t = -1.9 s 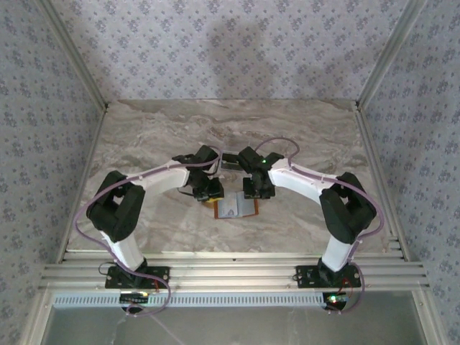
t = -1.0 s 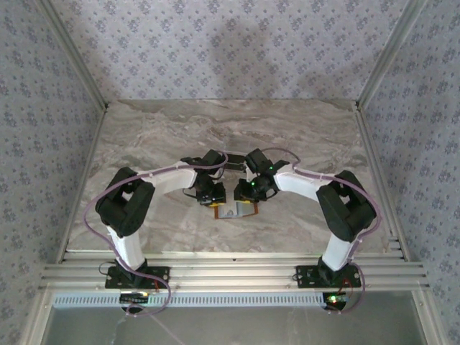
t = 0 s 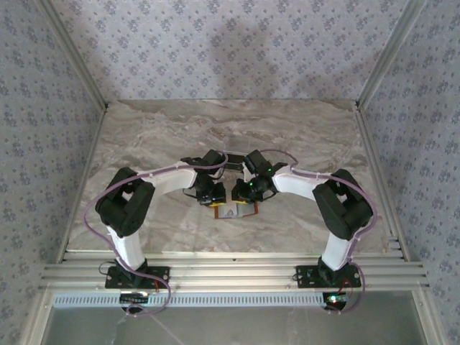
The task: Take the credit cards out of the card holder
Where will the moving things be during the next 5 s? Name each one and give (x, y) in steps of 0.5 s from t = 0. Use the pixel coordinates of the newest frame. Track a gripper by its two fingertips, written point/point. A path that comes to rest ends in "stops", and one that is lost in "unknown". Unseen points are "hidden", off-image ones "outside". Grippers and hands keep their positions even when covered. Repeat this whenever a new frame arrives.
white credit card: (230, 204) (230, 204) (230, 204) (231, 204) (233, 203) (233, 203) (233, 203) (234, 203) (235, 203) (237, 202) (244, 199)
robot's right gripper: (233, 200)/(236, 201) (233, 203)/(237, 203) (233, 203)/(235, 203) (232, 202)/(236, 203) (235, 201)/(240, 202) (240, 198)/(244, 200) (237, 200)/(241, 201) (235, 201)/(238, 202) (236, 200)/(238, 201) (242, 199)/(243, 199) (249, 198)/(249, 198)

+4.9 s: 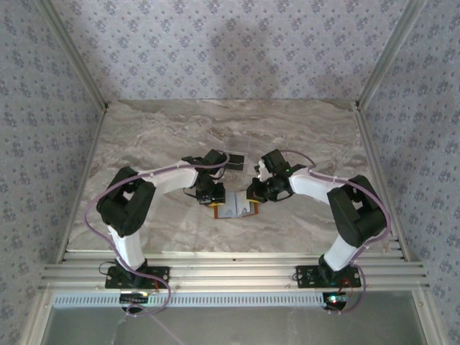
white credit card: (243, 202) (248, 189) (247, 164) (241, 143) (239, 146) (242, 152) stops
robot's left gripper: (217, 204)/(221, 203) (216, 202)/(220, 201) (213, 199)/(217, 198) (206, 204)/(210, 203) stops
robot's right gripper: (247, 198)/(248, 199) (252, 189)/(252, 189) (249, 159)/(250, 159) (241, 140)/(241, 140) (238, 147)/(238, 146) (242, 152)/(243, 151) (239, 156)/(239, 156) (238, 154)/(238, 150) (239, 150)/(239, 144) (238, 143)/(239, 136) (238, 149)/(240, 142)

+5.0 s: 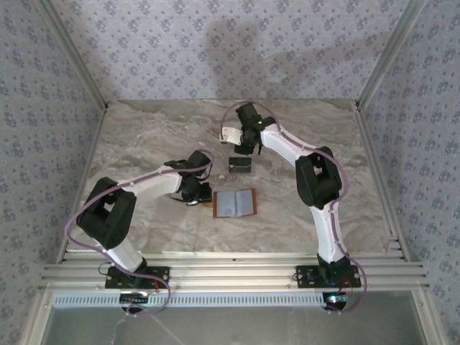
brown card holder: (234, 203) (234, 203) (234, 203) (234, 203) (234, 203) (234, 203) (239, 203) (244, 203) (249, 203) stops
white credit card: (226, 203) (226, 203) (226, 203) (226, 203) (226, 203) (226, 203) (231, 203) (238, 203) (243, 203) stops
robot's left gripper: (203, 202)/(208, 202) (203, 201)/(207, 200) (198, 192)/(202, 191) (184, 187)/(188, 186) (182, 188)/(186, 187) (183, 189)/(186, 187) (185, 190)/(189, 188) (202, 189)/(206, 188) (207, 190)/(211, 189) (210, 189)/(213, 188) (213, 190)/(217, 189)
robot's right gripper: (238, 149)/(240, 142) (239, 137)/(244, 131) (246, 164)/(252, 162) (227, 194)/(234, 194) (215, 203)/(223, 203) (214, 204)/(222, 205) (216, 205)/(224, 205) (225, 205)/(234, 205) (233, 205)/(243, 203) (239, 205)/(250, 203) (243, 207)/(252, 205)

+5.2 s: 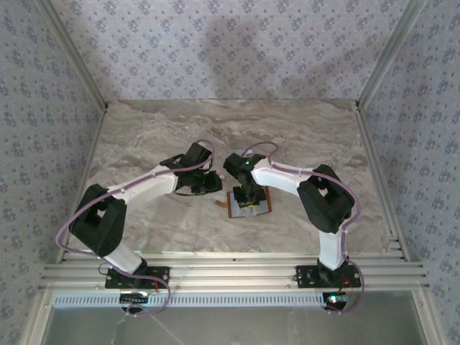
brown card holder: (249, 203) (239, 203) stops
white credit card: (243, 203) (233, 204) stops
robot's left gripper: (216, 189)/(220, 188) (219, 192)/(222, 191) (222, 200)/(223, 200) (222, 202)/(224, 201) (225, 201)/(226, 201) (230, 199)/(232, 198) (243, 198)/(245, 197) (244, 199)/(246, 198) (224, 196)/(226, 195) (217, 201)/(220, 200) (217, 203)/(221, 202)
robot's right gripper: (245, 206)/(250, 206) (237, 207)/(240, 207) (232, 205)/(235, 206) (230, 204)/(236, 206) (242, 199)/(251, 201) (256, 204)/(263, 205) (256, 202)/(262, 204) (259, 198)/(265, 200) (242, 197)/(247, 198) (236, 196)/(241, 198) (233, 197)/(238, 198)

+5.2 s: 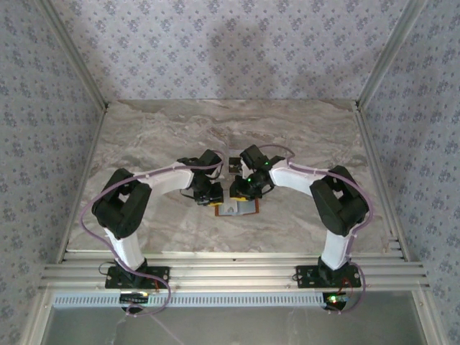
white credit card: (231, 202) (231, 202) (233, 202) (233, 202) (233, 202) (232, 202) (232, 202) (232, 201) (237, 200) (244, 198) (248, 187)
robot's right gripper: (232, 197)/(237, 199) (232, 199)/(237, 200) (236, 200)/(241, 200) (237, 195)/(242, 196) (237, 197)/(243, 198) (236, 199)/(241, 200) (235, 200)/(238, 201) (236, 200)/(237, 201) (241, 198)/(242, 198) (248, 194)/(248, 194) (253, 183)/(253, 183)

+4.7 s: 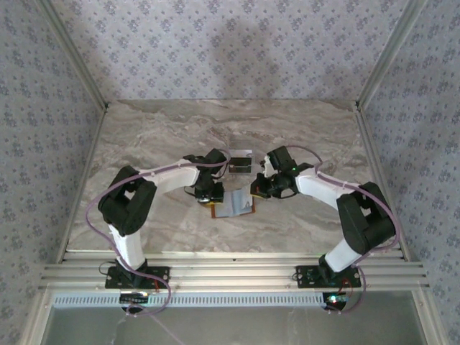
white credit card: (247, 197) (249, 181) (251, 165) (248, 152) (241, 150) (241, 152) (240, 149) (240, 147) (239, 148) (239, 151) (238, 157)
robot's left gripper: (214, 203)/(218, 202) (213, 202)/(218, 202) (209, 196)/(214, 195) (196, 199)/(201, 198) (193, 200)/(198, 198) stops
robot's right gripper: (251, 193)/(251, 193) (254, 175)/(254, 175) (257, 163)/(257, 163) (250, 148)/(250, 147) (242, 147)/(242, 147) (243, 152)/(243, 151) (243, 148)/(243, 148) (241, 143)/(241, 142) (241, 144)/(241, 144) (242, 150)/(242, 149) (240, 156)/(240, 156)

